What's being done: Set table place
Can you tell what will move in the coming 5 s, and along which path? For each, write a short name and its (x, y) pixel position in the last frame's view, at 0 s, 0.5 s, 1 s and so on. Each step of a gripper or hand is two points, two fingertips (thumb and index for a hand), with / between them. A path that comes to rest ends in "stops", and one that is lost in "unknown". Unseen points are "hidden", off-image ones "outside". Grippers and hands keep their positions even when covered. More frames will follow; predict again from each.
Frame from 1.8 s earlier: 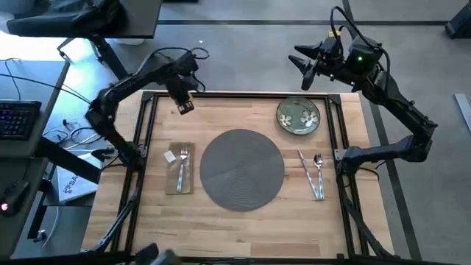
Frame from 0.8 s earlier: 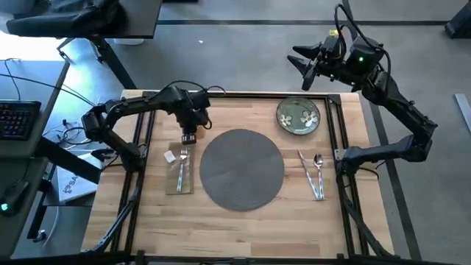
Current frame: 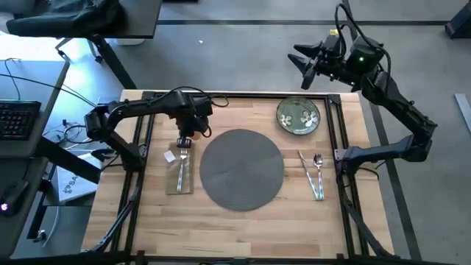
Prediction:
left gripper: (191, 136)/(198, 123) (194, 135)/(204, 122) (196, 135)/(206, 123) (197, 135)/(207, 124) (197, 135)/(207, 124) (197, 135)/(207, 123) (198, 135)/(208, 123) (199, 135)/(208, 123) (199, 135)/(208, 121) (198, 136)/(209, 119) (202, 125)/(215, 104)

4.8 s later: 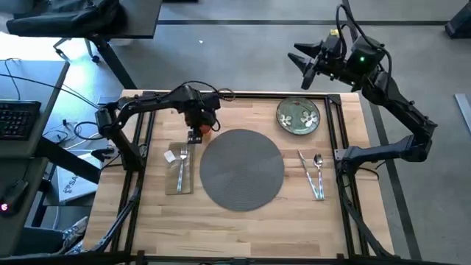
left gripper: (198, 135)/(211, 114) (208, 109)/(221, 89) (221, 80)/(230, 62) (242, 51)/(236, 37) (240, 50)/(233, 37) (238, 52)/(232, 39) (236, 55)/(230, 41) (235, 56)/(229, 43) (234, 59)/(228, 46) (231, 63)/(226, 51) (228, 62)/(224, 50)
right gripper: (288, 54)/(294, 45) (300, 37)/(308, 29) (309, 22)/(319, 13) (312, 21)/(322, 11) (327, 59)/(334, 38) (322, 74)/(330, 53) (317, 89)/(326, 71) (315, 95)/(324, 78) (312, 100)/(320, 84) (310, 109)/(317, 95) (309, 118)/(317, 105)
hand on the left: outside outside outside (192, 263)/(186, 255) (190, 261)/(184, 252) (189, 260)/(183, 250) (187, 260)/(181, 249) (187, 260)/(181, 249) (186, 260)/(181, 250) (184, 260)/(178, 250) (181, 260)/(175, 247)

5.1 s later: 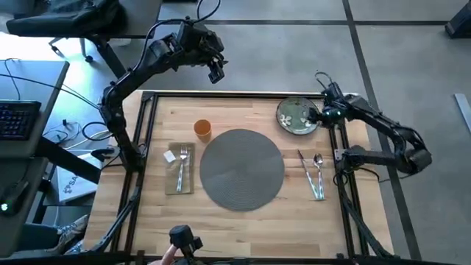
right gripper: (308, 120)/(317, 107) (311, 119)/(319, 108) (309, 117)/(317, 107) (308, 115)/(315, 106) (303, 115)/(311, 106) (301, 118)/(308, 108) (304, 113)/(310, 104) (303, 110)/(309, 100) (310, 110)/(316, 99) (313, 111)/(320, 102) (310, 112)/(316, 104)

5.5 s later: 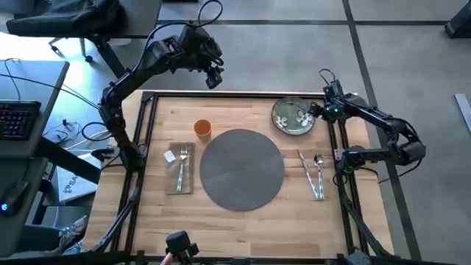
green plate with white flowers: (294, 116) (292, 116) (292, 116) (292, 116) (292, 116) (292, 116) (289, 116) (284, 116) (280, 115) (282, 116) (280, 103)
right gripper: (308, 113)/(313, 107) (305, 116)/(310, 110) (303, 119)/(308, 113) (302, 118)/(307, 113) (302, 118)/(306, 114) (301, 121)/(304, 116) (299, 123)/(301, 119) (299, 121)/(301, 117) (296, 113)/(297, 110) (299, 113)/(300, 109) (298, 105)/(300, 102)

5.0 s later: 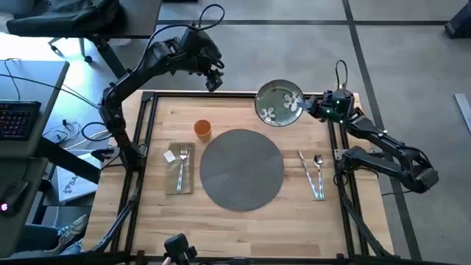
green plate with white flowers: (280, 103) (268, 119) (256, 137) (253, 146) (250, 156) (251, 167) (235, 169) (238, 163) (236, 168) stops
left gripper: (224, 74)/(222, 62) (222, 77)/(222, 66) (219, 86)/(220, 74) (221, 103)/(222, 85) (222, 119)/(224, 97) (219, 113)/(216, 102) (216, 110)/(212, 99) stops
right gripper: (298, 105)/(300, 102) (287, 115)/(289, 112) (275, 130)/(276, 127) (271, 138)/(271, 134) (266, 146)/(266, 142) (263, 154)/(261, 150) (247, 154)/(245, 151) (249, 150)/(247, 147) (246, 155)/(243, 152) stops

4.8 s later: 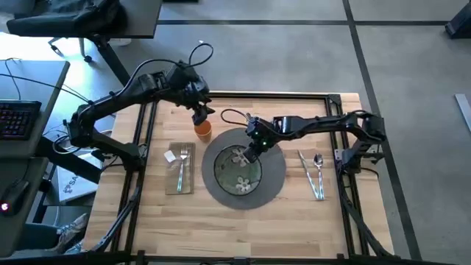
left gripper: (215, 111)/(211, 100) (215, 111)/(211, 100) (215, 111)/(211, 100) (215, 111)/(211, 100) (215, 111)/(211, 100) (215, 111)/(211, 100) (212, 113)/(209, 102) (211, 124)/(208, 115) (211, 127)/(207, 117) (209, 132)/(207, 120) (209, 132)/(207, 119)
right gripper: (246, 158)/(244, 155) (247, 158)/(244, 155) (248, 159)/(243, 153) (248, 161)/(242, 154) (248, 161)/(240, 152) (247, 158)/(238, 149) (250, 114)/(238, 97) (258, 152)/(250, 138) (256, 168)/(251, 155) (273, 167)/(269, 154) (303, 169)/(297, 153)

